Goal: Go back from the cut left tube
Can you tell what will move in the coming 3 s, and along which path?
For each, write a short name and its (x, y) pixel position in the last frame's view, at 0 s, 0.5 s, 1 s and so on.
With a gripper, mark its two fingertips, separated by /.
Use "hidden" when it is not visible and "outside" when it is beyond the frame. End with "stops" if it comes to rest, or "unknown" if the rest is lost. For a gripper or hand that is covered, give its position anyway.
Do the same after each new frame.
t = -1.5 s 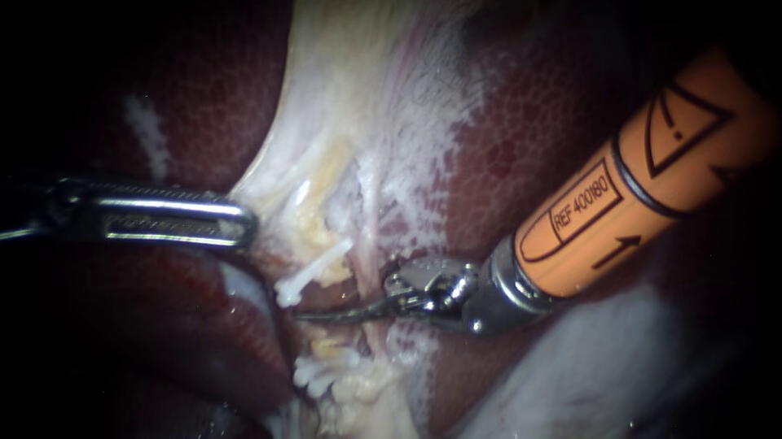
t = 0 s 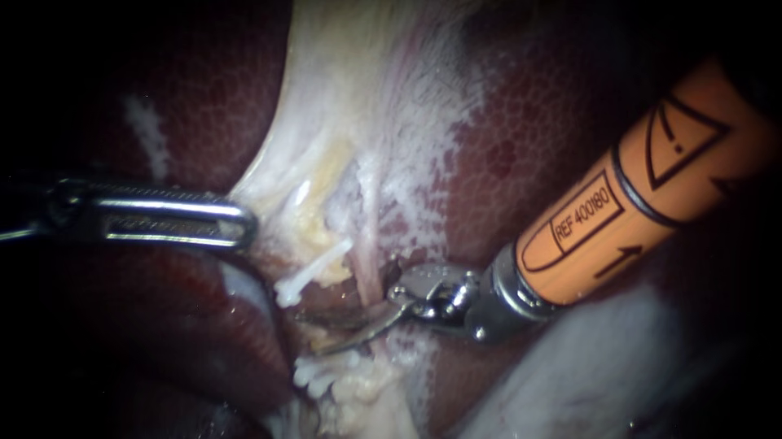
pale gallbladder tissue: (332, 132) (332, 132) (332, 132) (332, 132) (335, 131) (345, 129) (356, 129)
white surgical clip: (310, 273) (309, 273) (308, 272) (307, 272) (312, 269) (336, 267) (360, 268)
left gripper: (253, 218)/(249, 238) (252, 218)/(248, 237) (251, 217)/(247, 237) (250, 217)/(247, 237) (255, 218)/(251, 237) (282, 223)/(278, 242) (312, 229)/(308, 249)
right gripper: (297, 318)/(312, 354) (354, 285)/(373, 336) (411, 253)/(435, 318) (461, 218)/(480, 295) (472, 208)/(493, 289) stops

